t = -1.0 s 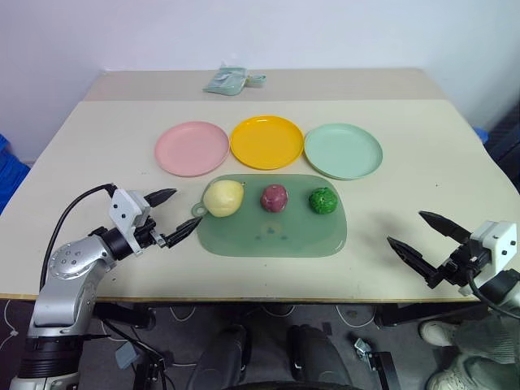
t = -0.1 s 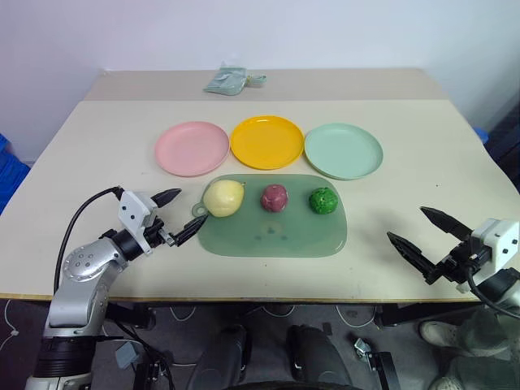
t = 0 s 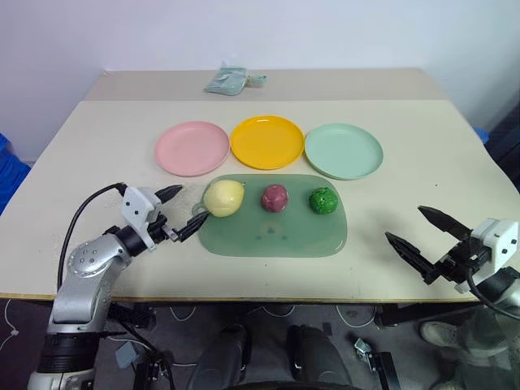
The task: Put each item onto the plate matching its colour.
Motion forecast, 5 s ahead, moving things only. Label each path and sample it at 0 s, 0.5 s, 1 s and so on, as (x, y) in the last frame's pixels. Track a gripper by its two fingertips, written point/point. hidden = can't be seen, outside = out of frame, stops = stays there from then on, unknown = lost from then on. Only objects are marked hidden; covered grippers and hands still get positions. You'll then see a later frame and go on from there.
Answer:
pale yellow pear: (223, 198) (225, 197) (222, 190) (225, 146) (245, 133) (258, 143) (257, 145) (255, 145) (257, 145) stops
purplish red round fruit: (275, 198) (275, 198) (279, 198) (280, 198) (280, 197) (279, 197) (277, 197) (275, 197) (279, 198) (284, 199) (292, 200)
left gripper: (183, 186)/(210, 212) (198, 175)/(228, 193) (209, 179)/(238, 196) (212, 139)/(241, 152) (231, 124)/(259, 133) (235, 124)/(272, 133) (217, 133)/(252, 148) (192, 150)/(215, 182) (213, 156)/(237, 186) (238, 162)/(260, 189) (260, 171)/(281, 196)
right gripper: (418, 207)/(385, 232) (375, 188)/(350, 221) (362, 182)/(339, 219) (367, 175)/(341, 210) (369, 167)/(341, 200) (371, 161)/(341, 193) (352, 166)/(323, 195) (322, 175)/(297, 202) (341, 184)/(315, 211) (367, 192)/(338, 222) (388, 199)/(358, 231)

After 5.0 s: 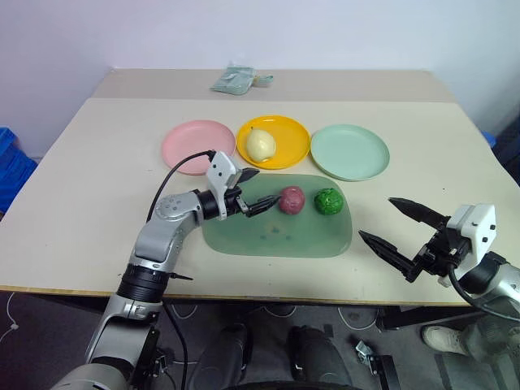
pale yellow pear: (261, 145) (259, 145) (259, 145) (262, 145) (260, 145) (258, 145) (258, 145) (259, 145) (257, 145) (253, 145) (250, 145)
purplish red round fruit: (292, 200) (288, 197) (240, 144) (188, 154) (193, 154) (189, 155) (190, 155) (192, 155) (189, 156) (185, 156) (183, 157)
green round vegetable: (328, 202) (328, 202) (327, 201) (331, 202) (328, 202) (326, 201) (326, 201) (329, 199) (339, 186) (354, 163) (364, 149)
left gripper: (260, 171)/(281, 196) (285, 181)/(301, 200) (234, 132)/(253, 145) (173, 142)/(198, 142) (192, 136)/(246, 142) (223, 147)/(249, 167) (222, 174)/(242, 205) (222, 187)/(235, 225) (218, 178)/(236, 213) (212, 162)/(237, 190) (206, 158)/(236, 181)
right gripper: (388, 199)/(358, 231) (385, 197)/(355, 227) (383, 193)/(352, 224) (365, 180)/(337, 212) (371, 188)/(341, 218) (360, 180)/(330, 204) (338, 188)/(313, 208) (339, 191)/(316, 204) (348, 178)/(325, 191) (363, 155)/(336, 171) (370, 155)/(340, 175)

